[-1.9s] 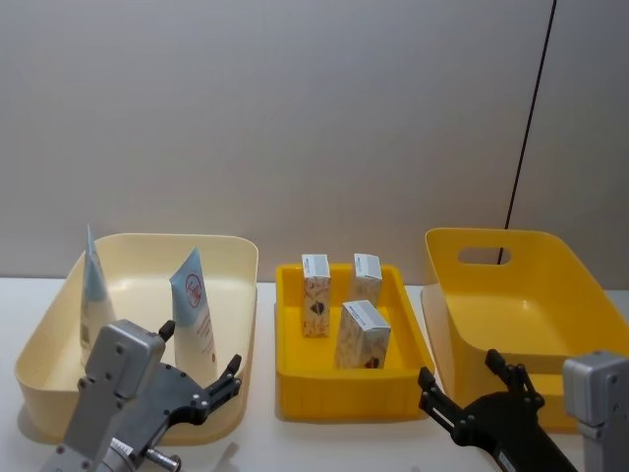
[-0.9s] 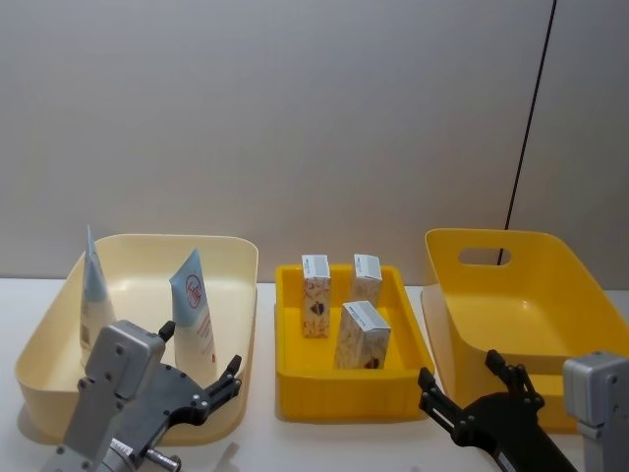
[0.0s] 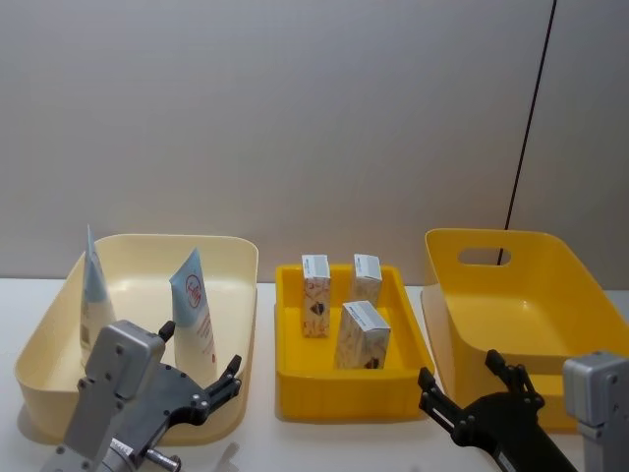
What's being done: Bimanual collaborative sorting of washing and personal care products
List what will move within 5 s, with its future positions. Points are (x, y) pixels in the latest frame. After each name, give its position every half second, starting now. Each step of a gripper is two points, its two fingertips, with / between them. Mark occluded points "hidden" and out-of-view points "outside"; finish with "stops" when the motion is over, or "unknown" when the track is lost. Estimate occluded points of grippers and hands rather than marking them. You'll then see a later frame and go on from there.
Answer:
blue and white cleanser tube with red logo: (194, 320) (194, 320) (194, 320) (194, 320) (194, 320) (194, 319) (198, 311) (209, 274) (238, 251) (277, 247) (311, 256)
left gripper: (170, 324)/(238, 358) (148, 311)/(217, 335) (136, 301)/(205, 318) (146, 294)/(212, 307) (163, 290)/(220, 301) (178, 291)/(212, 294) (190, 281)/(203, 283) (198, 244)/(212, 247) (228, 223)/(242, 226) (267, 220)/(283, 224) (302, 228)/(316, 233)
right gripper: (424, 371)/(491, 353) (424, 371)/(491, 353) (424, 371)/(491, 353) (424, 371)/(491, 353) (424, 371)/(491, 353) (424, 371)/(491, 353) (424, 369)/(491, 352) (424, 368)/(491, 351) (424, 367)/(491, 349) (416, 365)/(483, 346) (397, 364)/(462, 340)

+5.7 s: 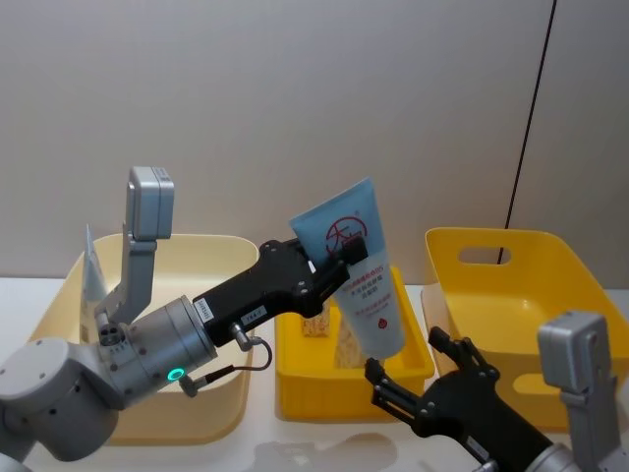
blue and white cleanser tube with red logo: (358, 268) (361, 268) (362, 268) (361, 268) (359, 268) (373, 267) (427, 254) (492, 241) (536, 245) (547, 274) (552, 317)
left gripper: (350, 239)/(364, 246) (353, 239)/(366, 246) (354, 239)/(368, 246) (353, 238)/(368, 247) (347, 231)/(372, 251) (341, 223)/(381, 259) (341, 222)/(383, 263) stops
right gripper: (371, 363)/(433, 331) (350, 339)/(418, 305) (341, 317)/(411, 284) (336, 309)/(398, 279) (338, 305)/(390, 280) (355, 300)/(404, 279) (410, 282)/(457, 269) (474, 264)/(520, 259) (515, 265)/(558, 264) (516, 285)/(572, 285) (511, 289)/(583, 286)

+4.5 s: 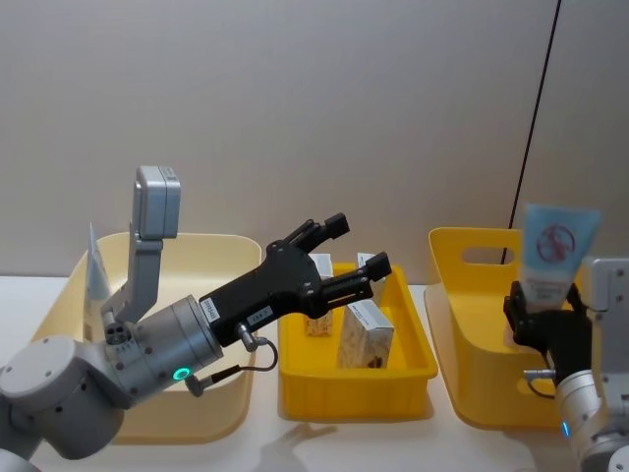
blue and white cleanser tube with red logo: (547, 274) (552, 317) (553, 323) stops
left gripper: (345, 222)/(387, 263) (345, 221)/(387, 261) (345, 218)/(387, 258) (341, 217)/(383, 258) (340, 217)/(382, 258) (322, 242)/(370, 280) (285, 273)/(339, 311) (245, 297)/(303, 333) (203, 314)/(266, 348) (172, 324)/(239, 358) (170, 324)/(237, 358)
right gripper: (516, 285)/(572, 285) (511, 289)/(583, 286) (511, 285)/(586, 283) (517, 254)/(592, 255) (531, 224)/(609, 227) (471, 295)/(544, 288) (423, 370)/(489, 352) (422, 370)/(488, 352) (415, 363)/(481, 344) (399, 348)/(462, 326) (382, 339)/(441, 316)

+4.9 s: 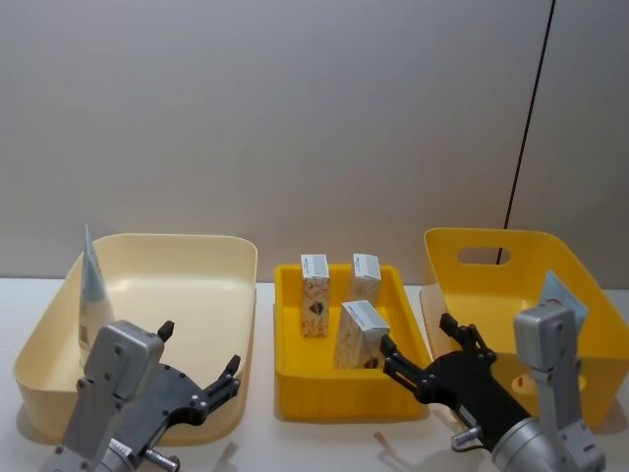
small patterned carton with white top: (360, 340) (360, 340) (360, 340) (360, 340) (360, 340) (362, 328) (365, 312) (384, 265) (454, 216) (486, 232) (506, 255)
right gripper: (385, 339)/(445, 317) (368, 337)/(425, 316) (354, 332)/(410, 313) (344, 326)/(400, 308) (345, 321)/(387, 308) (352, 305)/(387, 294) (359, 286)/(391, 277) (383, 239)/(416, 231) (460, 190)/(497, 187) (492, 205)/(531, 203) (508, 226)/(547, 223)

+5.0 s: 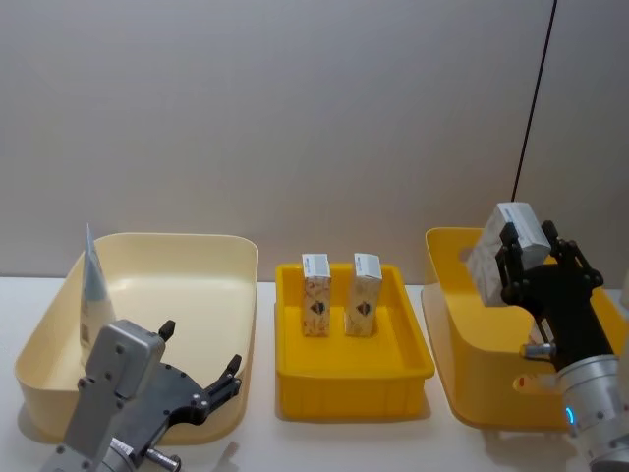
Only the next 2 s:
small patterned carton with white top: (506, 255) (505, 302) (502, 327) (498, 336) (493, 345)
right gripper: (508, 226)/(547, 223) (507, 256)/(550, 253) (501, 269)/(551, 266) (492, 271)/(551, 267) (483, 273)/(550, 267)

